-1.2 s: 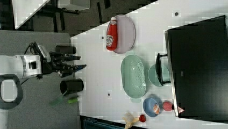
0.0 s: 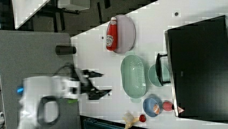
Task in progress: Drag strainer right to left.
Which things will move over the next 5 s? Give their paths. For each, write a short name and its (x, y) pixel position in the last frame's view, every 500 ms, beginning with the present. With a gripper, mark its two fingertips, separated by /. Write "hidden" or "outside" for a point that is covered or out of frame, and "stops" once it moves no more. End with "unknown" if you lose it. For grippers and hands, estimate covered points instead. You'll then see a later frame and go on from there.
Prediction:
green oval strainer: (133, 77) (133, 77) (133, 77) (133, 77) (129, 76) (123, 77) (115, 79) (108, 82) (103, 80) (97, 80) (92, 81)
black robot gripper: (104, 74)/(112, 90) (118, 70)/(123, 85) (129, 68)/(132, 83) (135, 71)/(138, 85) (127, 70)/(130, 84) (117, 70)/(120, 83) (110, 71)/(113, 85) (103, 73)/(106, 88) (100, 72)/(103, 85) (97, 73)/(99, 84) (90, 75)/(91, 86)

